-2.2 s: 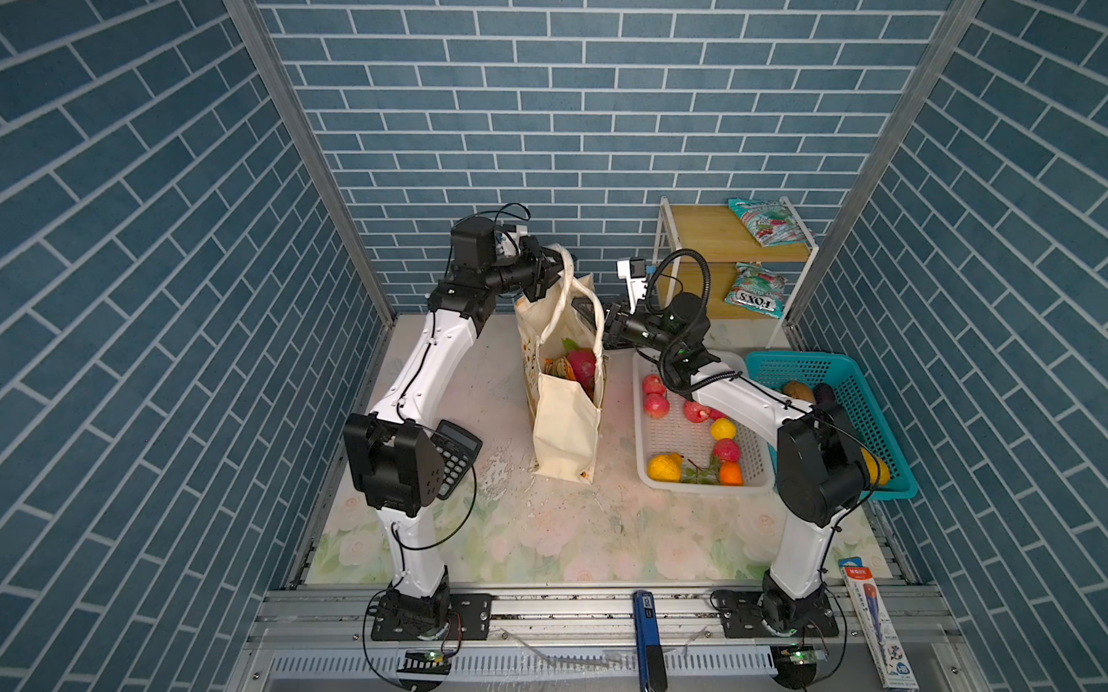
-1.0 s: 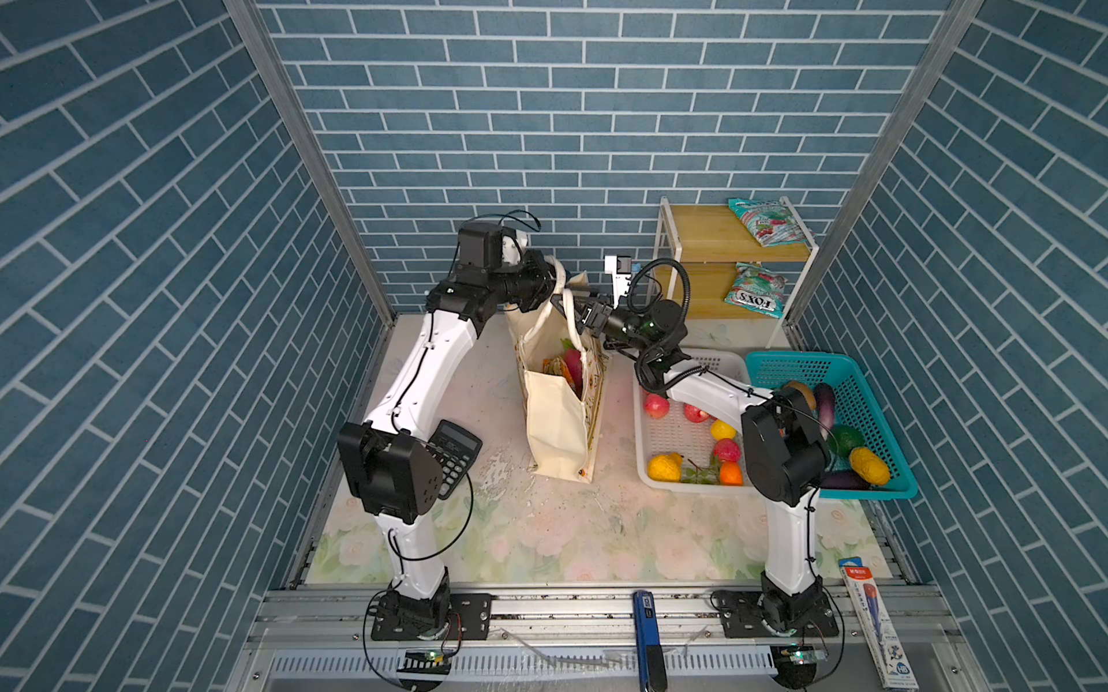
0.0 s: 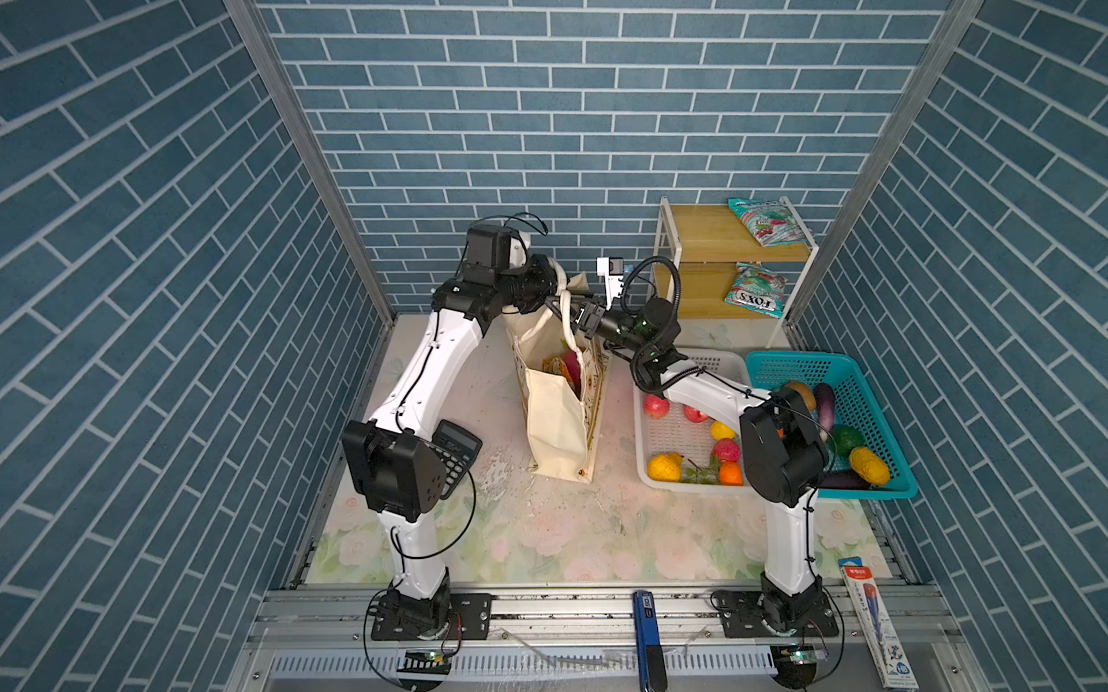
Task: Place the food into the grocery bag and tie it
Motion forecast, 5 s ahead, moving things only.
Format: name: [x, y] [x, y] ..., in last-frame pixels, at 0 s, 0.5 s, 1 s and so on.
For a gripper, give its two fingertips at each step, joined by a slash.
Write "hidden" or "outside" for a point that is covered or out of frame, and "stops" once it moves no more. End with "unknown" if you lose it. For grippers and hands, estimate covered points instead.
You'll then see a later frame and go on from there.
robot's left gripper: [568, 281]/[569, 280] [567, 277]/[568, 276] [569, 278]/[570, 277] [572, 276]/[573, 274] [556, 288]/[556, 286] [545, 302]/[546, 301] [526, 315]/[527, 314] [505, 318]/[506, 317] [486, 336]/[487, 334] [483, 350]/[484, 349] [483, 352]/[484, 350]
robot's right gripper: [545, 299]/[551, 293] [544, 302]/[545, 301] [549, 305]/[550, 305] [556, 313]/[557, 313] [559, 317]/[560, 317] [565, 318]/[566, 318] [575, 316]/[577, 315] [599, 311]/[601, 310] [635, 331]/[637, 331] [646, 347]/[648, 347] [650, 348]/[652, 348]

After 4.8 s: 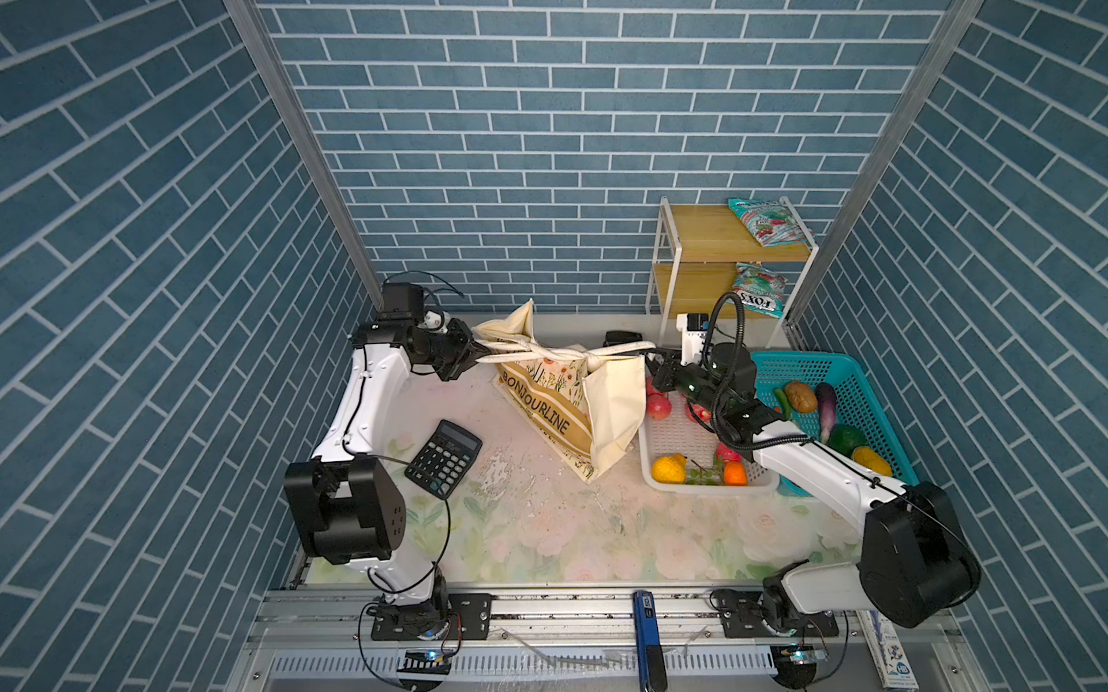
robot's left gripper: [483, 352]/[484, 351] [484, 350]/[485, 348] [490, 320]/[491, 319] [499, 312]/[501, 312] [500, 314]/[501, 313] [500, 318]/[501, 317] [491, 344]/[492, 343] [488, 356]/[489, 355] [502, 327]/[505, 325] [483, 350]/[517, 330] [450, 350]/[491, 327]
robot's right gripper: [650, 348]/[652, 348] [647, 346]/[649, 345] [634, 316]/[636, 315] [617, 308]/[619, 307] [612, 311]/[616, 308] [609, 309]/[612, 307] [628, 319]/[630, 319] [636, 331]/[637, 331] [624, 307]/[629, 304] [619, 322]/[639, 308] [641, 338]/[670, 316]

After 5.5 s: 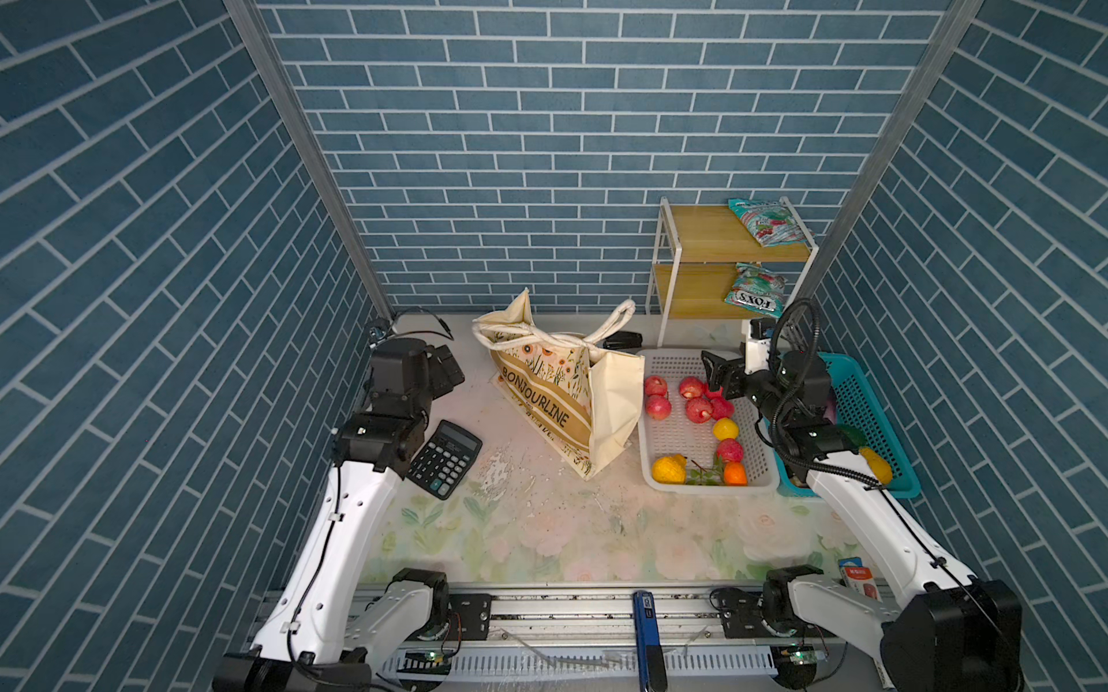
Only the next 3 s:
robot's left gripper: [398, 375]/[445, 353] [407, 426]/[452, 413] [400, 437]/[443, 423] [412, 420]/[453, 409] [425, 407]/[466, 403] [431, 405]/[472, 404] [434, 404]/[475, 404]
robot's right gripper: [703, 353]/[738, 346] [753, 399]/[795, 409] [765, 403]/[809, 419] [756, 389]/[797, 400] stops

